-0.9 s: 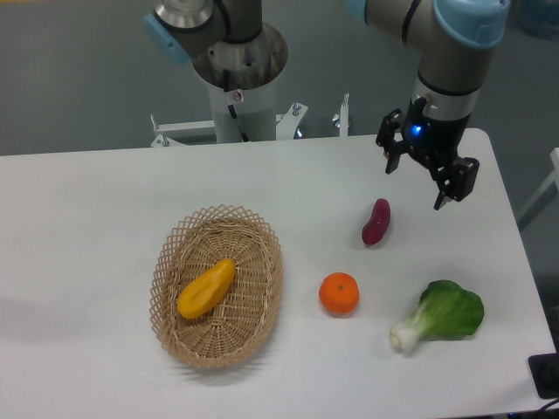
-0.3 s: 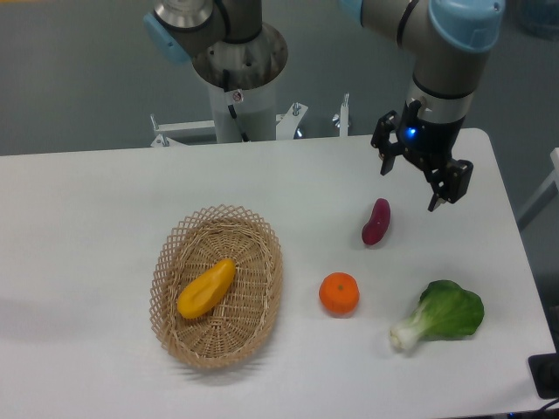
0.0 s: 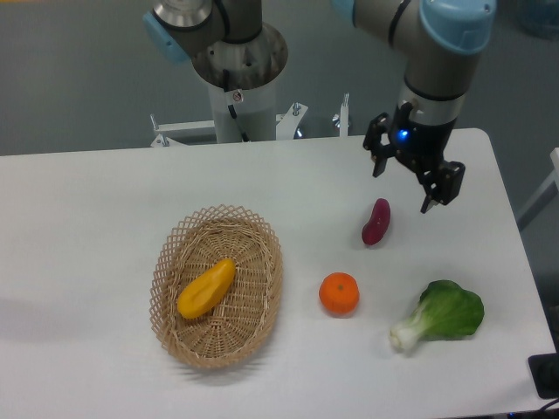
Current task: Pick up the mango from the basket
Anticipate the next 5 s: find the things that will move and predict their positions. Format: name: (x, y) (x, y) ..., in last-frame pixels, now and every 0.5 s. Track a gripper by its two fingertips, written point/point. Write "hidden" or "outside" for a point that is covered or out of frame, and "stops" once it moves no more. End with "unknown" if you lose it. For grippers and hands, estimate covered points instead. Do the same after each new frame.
yellow mango: (206, 289) (206, 289) (206, 289) (206, 289) (206, 289) (206, 289) (205, 289) (208, 293) (247, 293) (325, 268) (385, 234)
gripper: (427, 206)/(383, 174) (372, 227)/(326, 197) (292, 256)/(251, 227) (246, 280)/(208, 253) (229, 293)/(191, 269) (222, 296)/(185, 271) (217, 296)/(198, 282) (214, 299)/(197, 287) (255, 299)/(235, 286) (341, 274)/(318, 259) (408, 239)/(387, 223)

